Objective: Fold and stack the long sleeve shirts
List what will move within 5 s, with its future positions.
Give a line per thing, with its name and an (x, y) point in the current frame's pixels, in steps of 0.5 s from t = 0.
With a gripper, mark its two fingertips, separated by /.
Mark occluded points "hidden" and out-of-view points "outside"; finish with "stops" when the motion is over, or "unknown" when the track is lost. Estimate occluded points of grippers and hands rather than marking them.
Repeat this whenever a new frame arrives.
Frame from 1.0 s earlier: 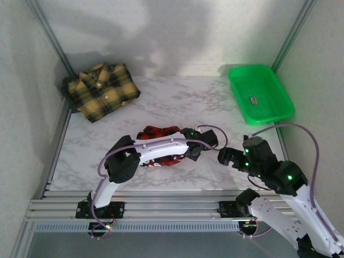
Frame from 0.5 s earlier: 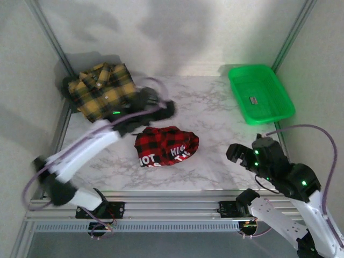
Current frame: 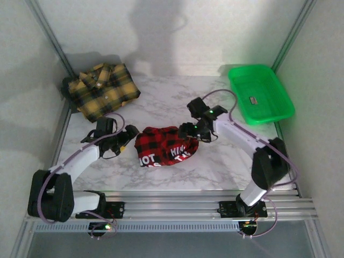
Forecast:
red plaid shirt with white letters: (166, 146) (168, 147) (173, 149) (178, 152) (182, 154) (186, 153) (187, 153) (187, 152) (188, 152) (176, 139) (144, 107)
robot's left gripper: (125, 145)/(137, 133) (137, 142)/(145, 132) (150, 132)/(150, 131) (158, 131)/(159, 130) (165, 137)/(167, 136) (162, 131)/(176, 128) (146, 133)/(161, 129) (160, 140)/(174, 137) (174, 144)/(184, 144) (168, 123)/(169, 123) (145, 71)/(146, 71)
robot's right gripper: (182, 137)/(199, 140) (175, 134)/(188, 136) (183, 137)/(183, 137) (195, 142)/(195, 142) (203, 154)/(203, 154) (207, 154)/(213, 156) (208, 151)/(223, 158) (206, 161)/(221, 168) (204, 161)/(218, 168) (202, 147)/(219, 155) (197, 129)/(214, 135)

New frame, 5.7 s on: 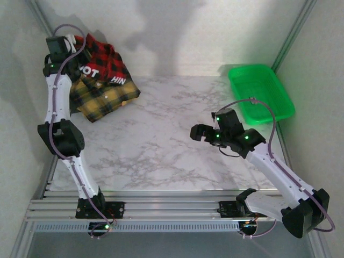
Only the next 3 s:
red plaid shirt with white letters: (100, 61) (97, 75) (94, 76) stops
robot's left gripper: (88, 55)/(88, 54) (78, 81)/(83, 76) (58, 74)/(72, 61) (67, 67)/(83, 55) (82, 124)/(99, 115) (87, 131)/(105, 124) (90, 126)/(108, 121)
robot's right gripper: (193, 133)/(210, 138) (185, 134)/(203, 138) (183, 132)/(201, 136) (196, 126)/(215, 130) (237, 139)/(257, 144) (230, 134)/(249, 137) (227, 124)/(244, 126)

